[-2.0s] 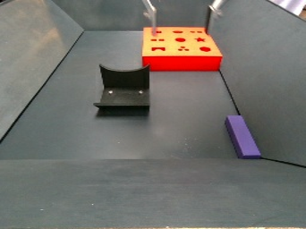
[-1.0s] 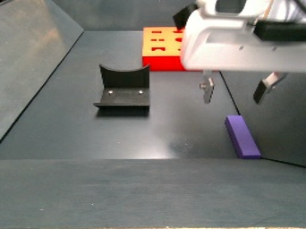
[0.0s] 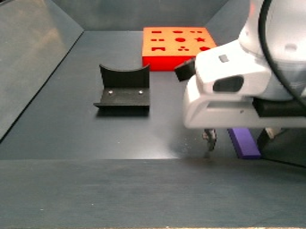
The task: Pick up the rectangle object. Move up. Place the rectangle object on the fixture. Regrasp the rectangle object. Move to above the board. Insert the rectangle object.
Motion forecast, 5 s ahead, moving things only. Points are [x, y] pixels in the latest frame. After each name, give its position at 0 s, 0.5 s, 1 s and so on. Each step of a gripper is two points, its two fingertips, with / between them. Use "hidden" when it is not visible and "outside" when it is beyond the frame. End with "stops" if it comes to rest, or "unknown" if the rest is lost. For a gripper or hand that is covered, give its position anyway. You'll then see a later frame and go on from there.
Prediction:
purple rectangular block: [242, 137] [236, 137] [229, 136] [229, 136] [229, 136] [217, 126] [216, 123] [219, 118] [226, 98] [222, 73] [218, 47]
gripper: [213, 147]/[257, 146] [209, 153]/[253, 152] [191, 140]/[234, 144] [192, 131]/[234, 143] [193, 130]/[232, 145] [204, 133]/[221, 140] [202, 131]/[219, 138] [205, 126]/[223, 133] [209, 111]/[228, 118] [214, 91]/[236, 98] [223, 64]/[247, 71]

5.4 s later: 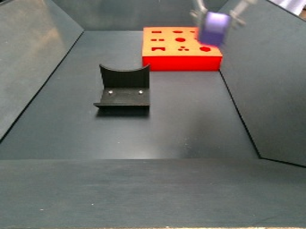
purple rectangular block: [214, 27] [185, 8] [165, 3] [149, 12] [135, 16] [125, 27] hidden hidden hidden [125, 82] [125, 82]
gripper: [199, 37]/[222, 42] [171, 16]/[193, 19] [154, 9]/[175, 11] [138, 25]/[159, 27] [123, 29]/[143, 30] [112, 34]/[132, 34] [116, 65]/[133, 65] [116, 90]/[131, 89] [109, 94]/[137, 94] [102, 78]/[138, 78] [98, 54]/[137, 54]

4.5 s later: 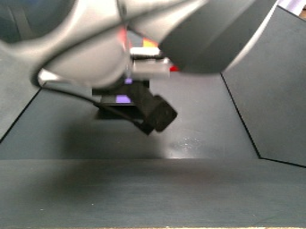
gripper: [102, 78]/[138, 78] [98, 54]/[137, 54] [99, 19]/[139, 18] [100, 8]/[140, 5] [100, 9]/[140, 6] [100, 9]/[141, 7] [100, 7]/[143, 6] [100, 6]/[143, 4] [101, 10]/[144, 8] [106, 43]/[145, 40] [108, 64]/[144, 62]

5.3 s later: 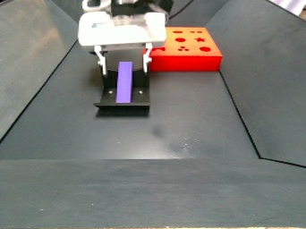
purple rectangular block: [125, 82] [125, 81] [126, 71] [126, 44] [125, 16] hidden hidden hidden hidden hidden hidden
gripper: [109, 76]/[144, 74] [108, 78]/[143, 76] [119, 71]/[134, 70] [118, 45]/[135, 43] [116, 17]/[135, 15] outside outside outside outside outside outside

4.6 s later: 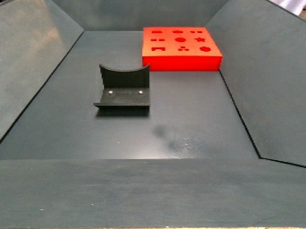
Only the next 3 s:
purple rectangular block: hidden hidden hidden [159, 6] [157, 11] [156, 17] [155, 20]
gripper: outside outside outside [152, 2]/[164, 2] [153, 14]/[164, 14] [152, 14]/[162, 15] [147, 22]/[158, 22]

